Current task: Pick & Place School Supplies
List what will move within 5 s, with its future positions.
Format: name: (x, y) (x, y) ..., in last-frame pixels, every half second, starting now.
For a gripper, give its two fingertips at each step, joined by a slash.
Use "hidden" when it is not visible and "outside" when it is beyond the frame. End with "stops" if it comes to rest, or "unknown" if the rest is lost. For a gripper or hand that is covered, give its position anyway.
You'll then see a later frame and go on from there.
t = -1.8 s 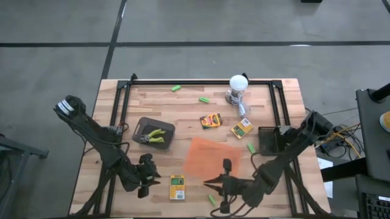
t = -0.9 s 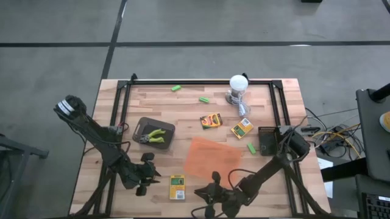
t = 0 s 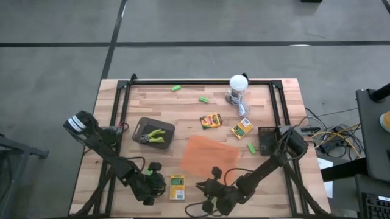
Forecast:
yellow crayon box: (177, 187) (177, 187) (177, 187) (177, 187) (177, 187) (177, 187) (177, 187) (180, 188) (183, 189) (184, 189) (187, 191)
translucent orange tray: (210, 159) (211, 153) (211, 149) (211, 146) stops
robot's left gripper: (166, 185)/(165, 191) (166, 185)/(165, 191) (166, 185)/(165, 191) (166, 185)/(166, 191) (167, 185)/(166, 191) (166, 181)/(165, 186) (168, 181)/(167, 187) (173, 183)/(173, 188) (176, 180)/(176, 186) (177, 185)/(177, 191) (180, 190)/(180, 195)
robot's right gripper: (195, 184)/(195, 183) (203, 173)/(204, 172) (206, 162)/(207, 161) (210, 185)/(210, 184) (204, 191)/(204, 189) (197, 189)/(197, 188) (195, 186)/(196, 185) (197, 189)/(197, 188) stops

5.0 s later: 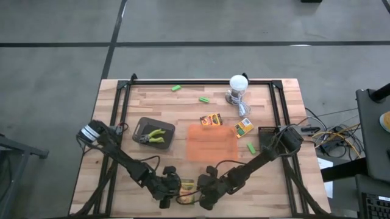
yellow crayon box: (187, 191) (189, 192) (188, 193) (187, 194) (187, 196) (188, 196) (189, 196) (190, 197) (191, 198) (191, 197) (193, 188)
robot's left gripper: (180, 190)/(180, 195) (181, 189)/(181, 195) (183, 189)/(182, 194) (183, 190)/(183, 196) (182, 193)/(181, 199) (187, 194)/(186, 200) (188, 194)/(187, 200) (186, 201)/(185, 207) (181, 199)/(180, 204) (183, 191)/(183, 197) (192, 175)/(192, 180)
robot's right gripper: (197, 190)/(197, 188) (197, 190)/(197, 189) (194, 194)/(194, 193) (192, 193)/(193, 192) (189, 193)/(189, 192) (188, 191)/(188, 190) (187, 192)/(187, 190) (188, 191)/(188, 190) (192, 197)/(192, 195) (195, 201)/(195, 199) (195, 201)/(195, 199)

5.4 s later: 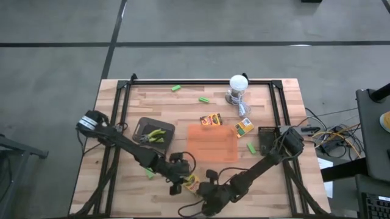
yellow crayon box: (194, 185) (194, 184) (194, 183) (194, 182) (193, 182) (193, 182) (193, 181) (195, 182) (203, 184) (207, 185) (208, 185)
small green eraser: hidden hidden hidden hidden hidden hidden (212, 200) (212, 200) (214, 203) (215, 206) (215, 207)
robot's left gripper: (188, 176)/(188, 181) (183, 181)/(186, 184) (185, 186)/(188, 188) (181, 183)/(184, 183) (181, 181)/(183, 182) (177, 183)/(180, 184) stops
robot's right gripper: (196, 192)/(196, 190) (200, 180)/(200, 179) (199, 177)/(200, 176) (200, 177)/(200, 175) (202, 184)/(202, 183) (191, 187)/(191, 186) (190, 179)/(190, 178) (198, 178)/(198, 177) (206, 182)/(206, 181) (209, 180)/(209, 179) (221, 174)/(222, 173)

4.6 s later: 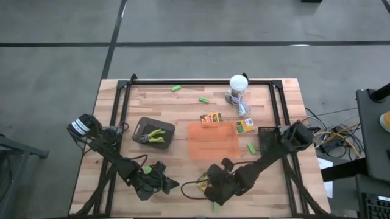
yellow crayon box: (208, 185) (208, 185) (208, 185) (208, 185) (203, 186) (197, 187) stops
robot's left gripper: (177, 182)/(179, 184) (179, 183)/(182, 185) (182, 181)/(184, 181) (184, 184)/(187, 184) (185, 185)/(188, 185) (185, 186)/(187, 187) (184, 188)/(187, 188) (184, 188)/(187, 188) (184, 185)/(188, 185) (190, 183)/(192, 185) (184, 181)/(185, 184)
robot's right gripper: (208, 176)/(208, 175) (223, 178)/(224, 176) (226, 183)/(227, 182) (223, 187)/(223, 186) (216, 192)/(217, 191) (204, 197)/(204, 196) (206, 188)/(206, 187) (203, 183)/(203, 182) stops

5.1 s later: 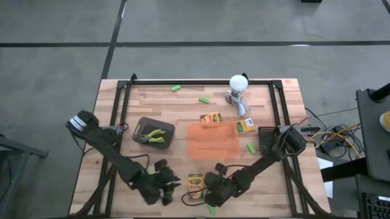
robot's left gripper: (180, 180)/(181, 184) (178, 191)/(178, 195) (184, 189)/(184, 194) (186, 189)/(187, 191) (188, 189)/(189, 193) (187, 187)/(188, 193) stops

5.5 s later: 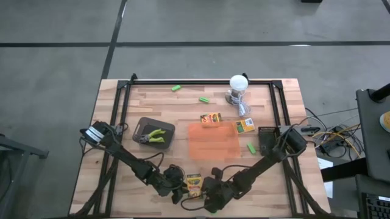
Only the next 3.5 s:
robot's left gripper: (187, 185)/(189, 191) (187, 185)/(189, 191) (188, 186)/(190, 191) (191, 187)/(194, 191) (192, 184)/(195, 188) (194, 182)/(197, 185) stops

